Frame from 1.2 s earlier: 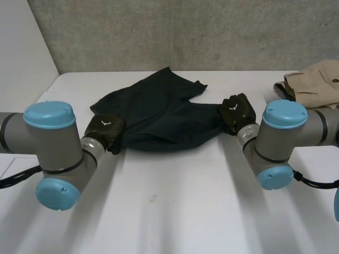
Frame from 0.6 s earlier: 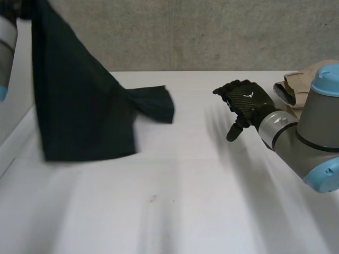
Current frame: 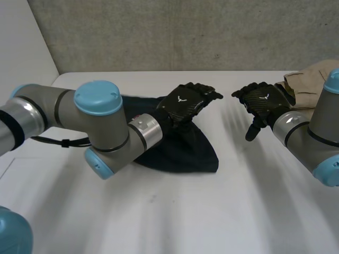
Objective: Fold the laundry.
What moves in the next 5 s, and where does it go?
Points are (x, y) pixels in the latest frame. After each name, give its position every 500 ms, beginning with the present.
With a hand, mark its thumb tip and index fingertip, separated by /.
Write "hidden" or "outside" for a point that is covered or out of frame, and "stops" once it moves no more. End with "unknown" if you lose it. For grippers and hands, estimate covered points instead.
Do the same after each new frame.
dark navy shorts: (150, 135) (150, 135) (148, 132) (140, 91) (167, 87) (164, 98) (162, 109) (164, 123) (168, 137) (171, 147) (171, 140)
left gloved robot hand: (192, 143)/(222, 97) (91, 117)/(111, 81) (99, 139)/(116, 113) (87, 71)/(103, 50) outside outside (108, 126)/(116, 112) (111, 107)/(119, 83) (115, 84)/(122, 46) (117, 73)/(125, 27) (112, 112)/(126, 72)
right gloved robot hand: (249, 139)/(233, 95) (226, 175)/(204, 129) (206, 163)/(195, 137) (224, 103)/(210, 77) (245, 24)/(237, 5) (232, 70)/(223, 49) (219, 116)/(208, 93) (220, 111)/(211, 80) (225, 94)/(218, 54) (229, 87)/(223, 40) (230, 117)/(220, 78)

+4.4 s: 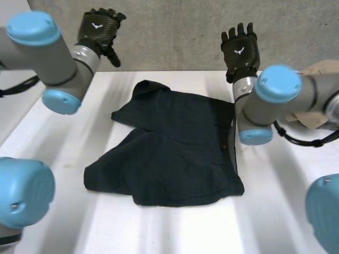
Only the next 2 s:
dark navy shorts: (171, 148) (171, 142) (172, 135) (172, 129) (172, 128)
left gloved robot hand: (118, 66)/(125, 17) (113, 104)/(126, 63) (108, 143)/(127, 109) (106, 168)/(126, 142) (114, 144)/(124, 130)
right gloved robot hand: (229, 80)/(224, 33) (230, 111)/(221, 71) (231, 142)/(218, 108) (232, 165)/(217, 137) (238, 158)/(224, 132)

